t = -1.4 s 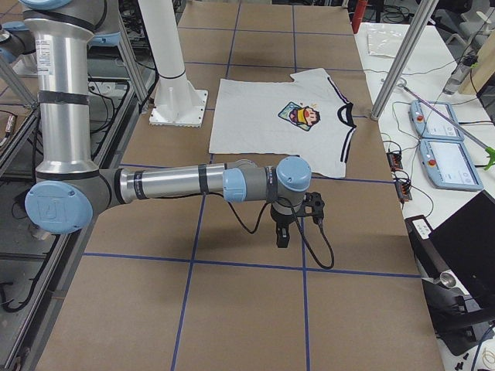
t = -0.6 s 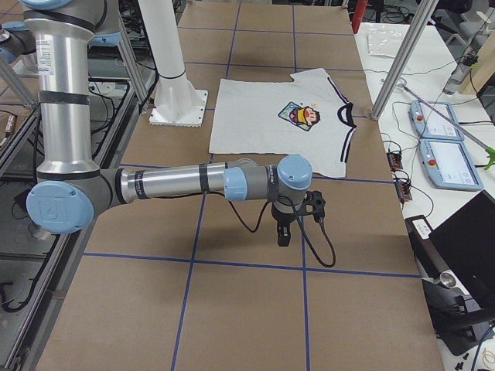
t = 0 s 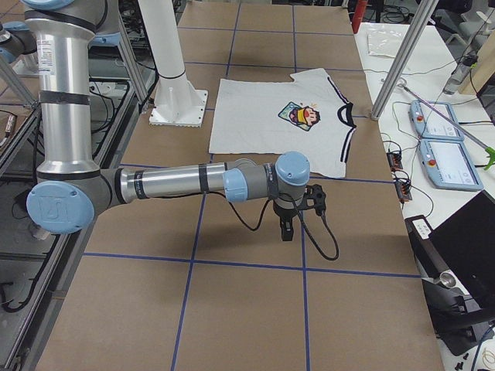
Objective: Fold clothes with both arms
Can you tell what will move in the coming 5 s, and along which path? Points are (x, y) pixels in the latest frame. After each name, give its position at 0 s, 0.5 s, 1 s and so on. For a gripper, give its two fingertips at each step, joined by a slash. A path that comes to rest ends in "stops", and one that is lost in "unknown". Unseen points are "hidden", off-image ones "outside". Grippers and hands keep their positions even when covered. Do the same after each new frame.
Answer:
robot's right gripper: (282, 211)/(285, 236) (286, 210)/(287, 235) (287, 206)/(288, 230) (293, 202)/(294, 225) (317, 184)/(318, 205) (333, 172)/(333, 190) (342, 170)/(342, 184) (345, 172)/(345, 184) (344, 175)/(345, 182) (347, 172)/(347, 172) (339, 147)/(339, 147)

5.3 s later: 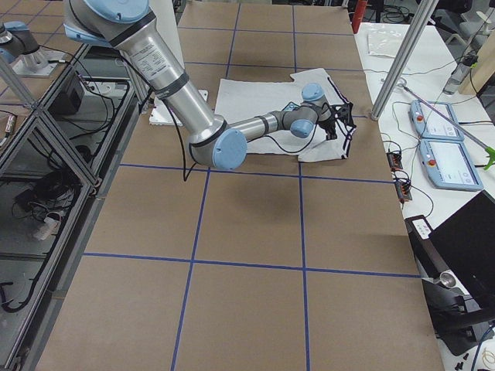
robot's left gripper: outside outside outside outside/(296, 2) (304, 11)/(301, 16) (309, 35)/(309, 40) (317, 51)/(318, 57) (320, 62)/(322, 67) (321, 68)/(321, 71) stops
robot's right gripper: (335, 139)/(335, 139) (339, 137)/(339, 137) (340, 139)/(340, 139) (341, 137)/(341, 138) (341, 120)/(340, 133) (329, 118)/(327, 133) (323, 122)/(321, 138) stops

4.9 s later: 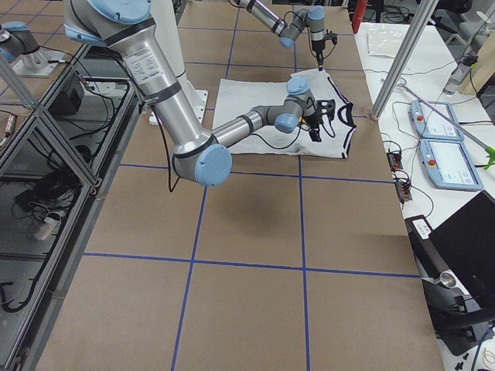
robot's left gripper: (320, 71)/(321, 71) (325, 70)/(326, 70) (325, 82)/(325, 82) (328, 87)/(328, 87) (329, 87)/(330, 88) (321, 81)/(324, 85) (303, 72)/(305, 74) (291, 62)/(292, 63) stops
robot's right gripper: (322, 125)/(320, 141) (322, 125)/(320, 141) (321, 127)/(319, 143) (321, 128)/(319, 144) (321, 127)/(319, 144) (317, 125)/(315, 142) (295, 119)/(290, 136) (268, 119)/(259, 134) (246, 123)/(234, 137) (227, 132)/(215, 144) (222, 138)/(209, 148)

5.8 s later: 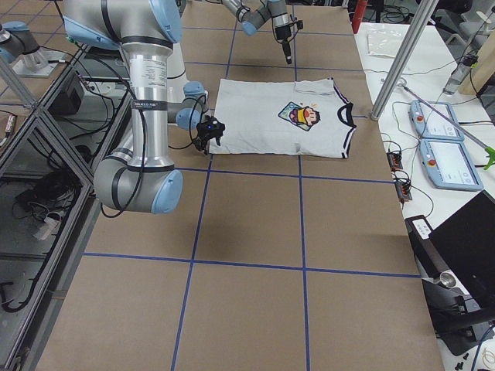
robot's left gripper: (289, 63)/(290, 65) (289, 63)/(290, 65) (289, 63)/(290, 65) (279, 69)/(281, 71) (254, 69)/(257, 72) (233, 74)/(238, 79) (224, 76)/(229, 82) (221, 77)/(225, 83) stops
robot's right gripper: (219, 146)/(206, 154) (217, 148)/(207, 155) (212, 150)/(211, 151) (212, 147)/(211, 148) (212, 145)/(211, 146) (214, 144)/(213, 144) stops

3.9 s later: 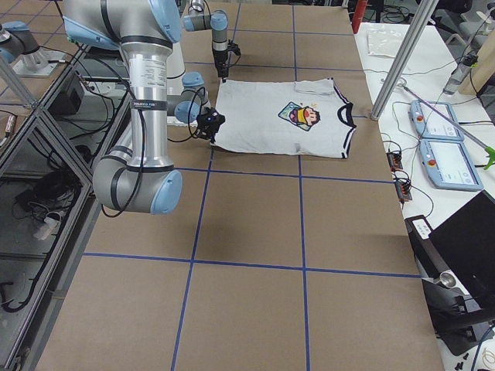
white printed T-shirt: (282, 118) (281, 117) (281, 117) (280, 116) (283, 115) (286, 115) (290, 114) (298, 115) (305, 115) stops
robot's left gripper: (220, 78)/(224, 83) (221, 79)/(224, 83) (223, 81)/(223, 81) (220, 75)/(220, 75) (217, 70)/(217, 70) (233, 66)/(233, 66) (264, 66)/(264, 66) (292, 65)/(292, 65) (306, 66)/(306, 66) (312, 73)/(313, 73) (316, 75)/(316, 75)
robot's right gripper: (214, 143)/(213, 143) (214, 142)/(213, 143) (214, 142)/(213, 142) (212, 139)/(211, 140) (209, 134)/(208, 135) (222, 131)/(221, 132) (253, 130)/(252, 131) (290, 133)/(290, 134) (317, 136)/(317, 137) (327, 141)/(327, 142) (330, 146)/(330, 147)

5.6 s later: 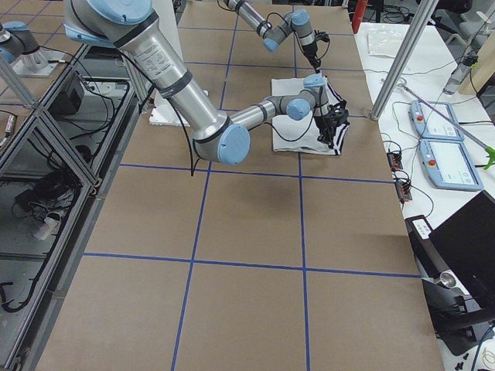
white printed T-shirt: (308, 116) (308, 116) (308, 116) (308, 116) (308, 116) (308, 116) (308, 116) (308, 116) (307, 115) (293, 120) (277, 125)
robot's left gripper: (318, 74)/(318, 74) (319, 75)/(319, 75) (320, 74)/(321, 74) (323, 69)/(325, 71) (324, 67)/(326, 69) (323, 66)/(326, 68) (323, 66)/(326, 68) (323, 66)/(326, 67) (324, 65)/(326, 67) (323, 64)/(326, 65) (306, 61)/(309, 62)
robot's right gripper: (332, 148)/(331, 148) (332, 148)/(331, 148) (332, 147)/(331, 149) (334, 142)/(329, 148) (309, 138)/(303, 147) (289, 135)/(280, 145) (285, 141)/(276, 150) (284, 143)/(276, 151) (278, 146)/(278, 146) (259, 140)/(259, 140) (211, 132)/(211, 132)

